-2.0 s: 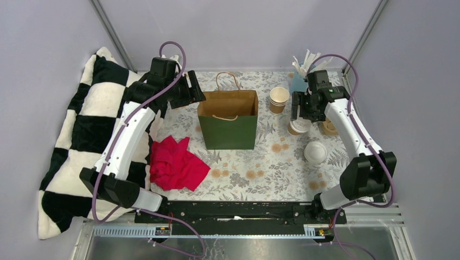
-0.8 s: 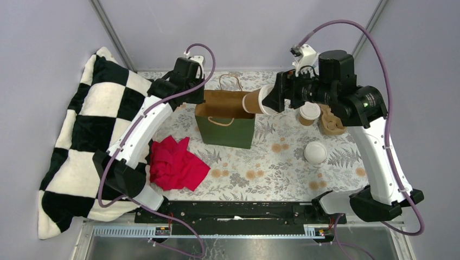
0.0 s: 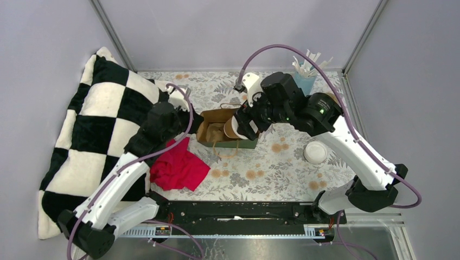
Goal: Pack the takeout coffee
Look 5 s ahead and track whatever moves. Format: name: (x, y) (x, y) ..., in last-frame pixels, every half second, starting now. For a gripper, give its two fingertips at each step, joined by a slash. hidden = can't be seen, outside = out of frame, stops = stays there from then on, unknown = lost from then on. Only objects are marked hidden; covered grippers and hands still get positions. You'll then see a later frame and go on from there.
green paper bag: (227, 129) (230, 134) (229, 137) (229, 139) (229, 143) (229, 147) (229, 149) (230, 147) (230, 144) (230, 141) (229, 139)
brown pulp cup carrier: (225, 133) (228, 136) hidden hidden hidden hidden hidden hidden (228, 143) stops
robot's left gripper: (203, 118)/(203, 118) (207, 125)/(207, 125) (204, 130)/(204, 130) (204, 131)/(204, 131) (205, 132)/(205, 132) (204, 138)/(204, 138) (204, 141)/(204, 141) (205, 143)/(205, 143) (206, 140)/(206, 140) stops
robot's right gripper: (238, 130)/(251, 115) (240, 145)/(251, 127) (239, 144)/(248, 125) (238, 154)/(245, 135) (235, 152)/(241, 133) (241, 156)/(246, 138) (243, 155)/(249, 138) (243, 151)/(249, 134) (243, 147)/(250, 130) (238, 145)/(246, 129) (237, 144)/(244, 128)

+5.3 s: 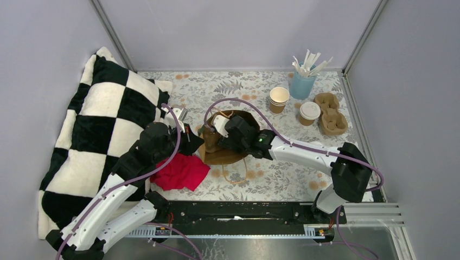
robot's left gripper: (204, 140)/(204, 140) (203, 140)/(203, 140) (201, 138)/(201, 138) (201, 135)/(201, 135) (201, 136)/(201, 136) (201, 134)/(201, 134) (200, 133)/(200, 133) stops
robot's right gripper: (234, 140)/(243, 124) (230, 139)/(240, 124) (226, 137)/(238, 124) (230, 140)/(244, 125) (232, 141)/(247, 126) (235, 143)/(249, 127) (228, 146)/(244, 129) (231, 142)/(249, 125) (290, 85)/(317, 84) (301, 104)/(321, 108) (302, 108)/(321, 110)

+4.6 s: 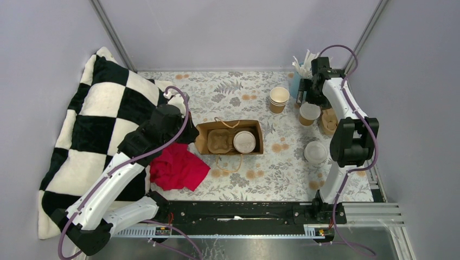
green paper bag: (229, 137) (227, 142) (226, 144) (226, 144) (226, 145) (226, 146) (226, 146) (226, 146) stops
lidded brown coffee cup: (309, 113) (309, 113) (309, 113) (309, 113) (306, 112) (294, 108) (272, 102) (221, 115) (216, 131) (216, 142) (216, 144)
robot's right gripper: (301, 106)/(321, 109) (301, 108)/(321, 111) (301, 108)/(319, 111) (302, 108)/(319, 110) (302, 108)/(319, 110) (303, 107)/(320, 110) (270, 99)/(287, 96) (228, 112)/(238, 97) (215, 158)/(221, 137) (218, 145)/(224, 123) (218, 155)/(219, 134)

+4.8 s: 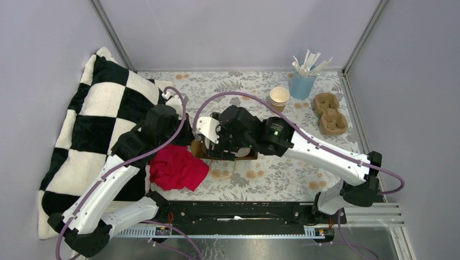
robot's left gripper: (195, 134)/(195, 134) (195, 138)/(195, 138) (197, 143)/(197, 143) (198, 144)/(198, 144) (197, 144)/(197, 144) (196, 143)/(196, 143) (193, 143)/(193, 143) (199, 143)/(199, 143) (203, 145)/(203, 145) (199, 148)/(199, 148) (199, 149)/(199, 149)
robot's right gripper: (218, 151)/(221, 129) (216, 151)/(216, 131) (219, 156)/(216, 137) (217, 150)/(215, 132) (218, 148)/(216, 130) (215, 149)/(212, 131) (213, 143)/(212, 125) (214, 147)/(213, 129) (222, 156)/(223, 137) (221, 153)/(221, 135) (217, 152)/(218, 134)

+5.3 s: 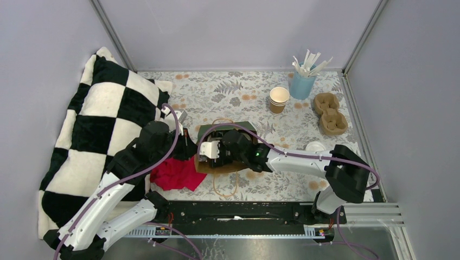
green paper bag: (226, 147) (225, 147) (227, 146) (231, 147) (231, 145) (227, 141) (223, 139) (221, 139) stops
lidded brown coffee cup: hidden hidden hidden (246, 152) (245, 150) (242, 148) (240, 146) (237, 146) (235, 146) (234, 147) (237, 149)
robot's left gripper: (199, 148)/(199, 148) (198, 147)/(198, 147) (197, 141)/(197, 141) (201, 138)/(201, 138) (198, 136)/(202, 136) (185, 118)/(202, 120) (159, 116)/(178, 112) (149, 120)/(169, 116) (147, 122)/(167, 118) (153, 124)/(172, 121) (159, 126)/(177, 123)
robot's right gripper: (218, 152)/(219, 134) (218, 150)/(219, 133) (220, 150)/(222, 133) (224, 158)/(226, 140) (226, 160)/(227, 142) (226, 159)/(226, 141) (221, 157)/(222, 140) (219, 157)/(221, 141) (215, 155)/(217, 139) (216, 156)/(220, 137) (216, 151)/(221, 131)

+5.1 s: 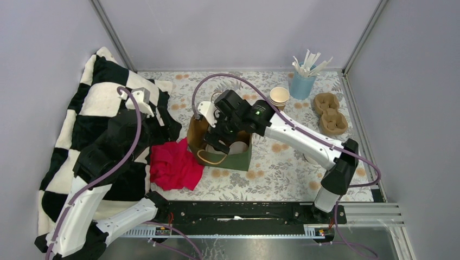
white wrapped straw: (317, 70) (317, 70) (317, 70) hidden (317, 70) (317, 69) (316, 68) (327, 40) (251, 64) (225, 110) (231, 131)
robot's left gripper: (163, 127)/(181, 124) (177, 124)/(193, 123) (173, 124)/(190, 122) (168, 124)/(185, 123) (167, 124)/(185, 122) (168, 124)/(186, 122) (168, 122)/(186, 120) (171, 121)/(189, 121) (167, 120)/(185, 120) (164, 121)/(182, 120) (164, 121)/(181, 119)
robot's right gripper: (216, 149)/(223, 129) (215, 136)/(226, 115) (265, 56)/(295, 46) (303, 57)/(317, 60) (328, 53)/(338, 57) (326, 56)/(333, 59) (331, 54)/(331, 54) (352, 23)/(352, 23) (270, 48)/(270, 48) (232, 88)/(232, 88) (221, 119)/(225, 112)

